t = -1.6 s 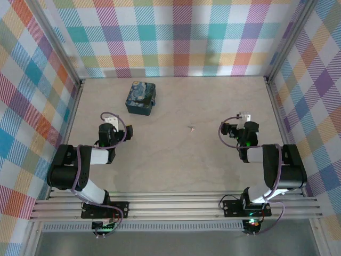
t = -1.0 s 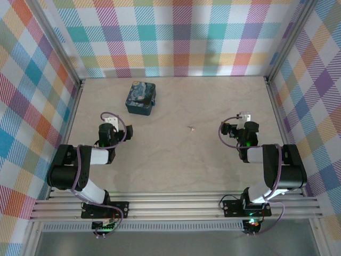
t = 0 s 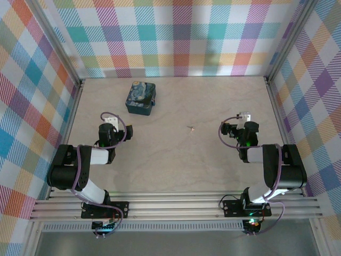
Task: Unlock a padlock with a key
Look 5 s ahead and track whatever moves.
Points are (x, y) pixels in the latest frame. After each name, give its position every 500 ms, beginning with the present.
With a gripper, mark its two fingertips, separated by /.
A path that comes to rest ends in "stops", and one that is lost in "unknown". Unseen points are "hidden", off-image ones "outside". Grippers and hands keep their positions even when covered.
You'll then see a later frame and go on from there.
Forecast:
blue Starry Night tin box: (141, 98) (141, 98) (141, 98) (141, 98) (148, 102) (144, 119) (143, 123) (144, 123) (149, 124) (151, 126) (151, 126)
small blue padlock: (154, 103) (154, 103) (154, 103) (154, 103) (161, 103) (158, 122) (157, 126) (157, 126) hidden (160, 138) (160, 138)
robot's left gripper: (108, 125)/(126, 126) (109, 125)/(127, 126) (107, 112)/(125, 110) (121, 95)/(131, 93) (137, 104)/(144, 107) (132, 122)/(140, 125) (116, 128)/(125, 128) (126, 116)/(133, 113) (140, 113)/(147, 112) (127, 110)/(136, 106) (124, 139)/(131, 133)
robot's right gripper: (228, 120)/(246, 120) (228, 120)/(246, 120) (227, 111)/(245, 111) (224, 109)/(241, 114) (219, 111)/(235, 117) (212, 112)/(227, 117) (180, 117)/(190, 118) (157, 127)/(162, 126) (151, 136)/(154, 135) (150, 127)/(157, 125) (161, 114)/(173, 114)

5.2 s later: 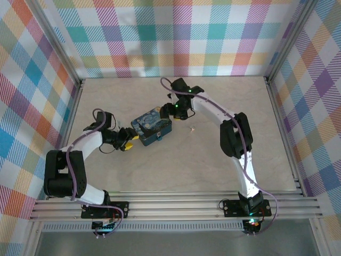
small silver keys on a ring: (191, 128) (191, 128) (191, 128) (191, 128) (191, 128) (192, 129) (192, 131) (192, 133) (189, 134) stops
robot's left gripper: (131, 144)/(136, 138) (137, 131)/(142, 126) (138, 126)/(143, 121) (128, 128)/(136, 123) (133, 146)/(142, 142) (134, 144)/(143, 141) (134, 145)/(143, 142) (147, 139)/(155, 137) (170, 132)/(177, 132) (179, 129)/(185, 132) (184, 130)/(188, 133)
robot's right gripper: (164, 116)/(175, 116) (165, 125)/(173, 125) (165, 127)/(177, 127) (186, 119)/(195, 120) (191, 124)/(199, 122) (195, 129)/(199, 127) (200, 140)/(200, 140) (196, 135)/(196, 135) (191, 132)/(191, 132) (190, 136)/(190, 136) (189, 136)/(189, 136)

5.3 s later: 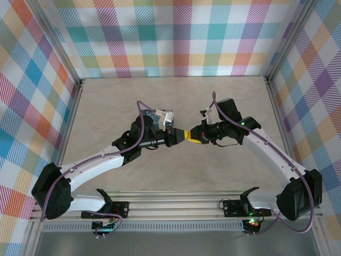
small silver keys on a ring: (187, 135) (186, 137) (186, 137) (185, 128) (182, 135) (184, 136) (184, 135) (182, 133) (182, 130) (184, 126) (188, 122)
robot's left gripper: (185, 131)/(187, 132) (185, 131)/(185, 131) (185, 129)/(185, 129) (185, 121)/(185, 121) (181, 128)/(181, 128) (184, 130)/(184, 130) (186, 130)/(186, 130) (186, 127)/(186, 127) (174, 114)/(180, 116) (179, 119)/(183, 119) (185, 122)/(187, 123)
robot's right gripper: (188, 136)/(189, 136) (188, 136)/(188, 136) (188, 133)/(190, 134) (196, 132)/(199, 131) (191, 134)/(193, 130) (187, 135)/(188, 131) (185, 133)/(186, 132) (183, 132)/(183, 132) (185, 125)/(185, 125) (186, 121)/(186, 121) (190, 117)/(190, 117)

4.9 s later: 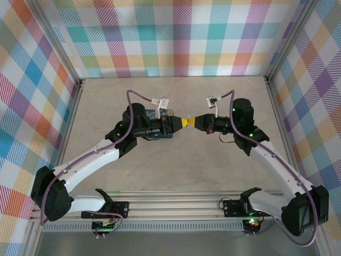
small silver keys on a ring: (188, 122) (188, 122) (187, 121) (188, 119) (187, 122) (185, 123) (186, 125) (185, 127) (181, 123) (174, 118) (168, 116)
robot's left gripper: (184, 120)/(187, 121) (184, 121)/(187, 122) (185, 116)/(188, 116) (187, 113)/(187, 113) (186, 118)/(186, 118) (183, 120)/(183, 120) (186, 122)/(186, 122) (186, 123)/(186, 123) (176, 124)/(176, 124) (150, 119)/(158, 119) (163, 114)/(166, 113)
robot's right gripper: (190, 117)/(190, 117) (190, 117)/(190, 117) (190, 114)/(190, 114) (191, 111)/(191, 111) (193, 112)/(196, 111) (191, 113)/(193, 114) (189, 118)/(190, 118) (188, 119)/(188, 119) (180, 119)/(180, 119) (180, 109)/(180, 109) (171, 110)/(171, 110)

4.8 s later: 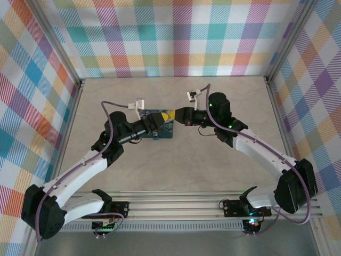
small silver keys on a ring: (168, 117) (167, 115) (166, 114) (165, 114) (165, 115) (164, 116) (163, 117) (162, 118) (158, 126) (151, 140) (143, 155)
robot's left gripper: (163, 116)/(166, 115) (161, 111)/(162, 110) (163, 112)/(164, 110) (163, 112)/(164, 111) (162, 113)/(163, 112) (162, 113)/(162, 112) (160, 114)/(161, 113) (160, 114)/(160, 114) (150, 126)/(150, 126) (139, 150)/(139, 150) (139, 156)/(139, 156)
robot's right gripper: (172, 110)/(172, 110) (171, 107)/(171, 107) (169, 108)/(169, 108) (168, 108)/(168, 108) (167, 108)/(167, 108) (166, 109)/(166, 109) (166, 109)/(166, 109) (166, 109)/(166, 109) (166, 115)/(172, 117) (152, 143)/(162, 142) (150, 135)/(161, 133)

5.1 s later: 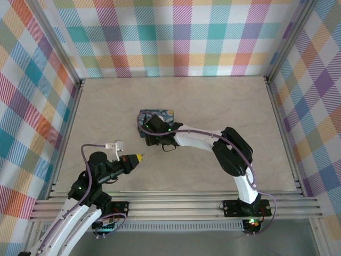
blue Starry Night tin box: (156, 124) (156, 122) (157, 121) (157, 119) (156, 114) (156, 114) (156, 114) (155, 113) (154, 112) (156, 113) (157, 115)
small silver keys on a ring: (142, 157) (142, 157) (141, 157) (142, 158) (146, 154) (146, 152) (143, 151) (142, 152) (140, 153) (144, 153) (148, 153)
robot's right gripper: (151, 135)/(162, 133) (154, 133)/(165, 131) (156, 134)/(165, 132) (159, 130)/(162, 129) (178, 133)/(178, 133) (180, 136)/(187, 135) (154, 129)/(166, 126) (154, 127)/(165, 124) (155, 125)/(160, 123) (161, 126)/(164, 125) (179, 135)/(180, 135)

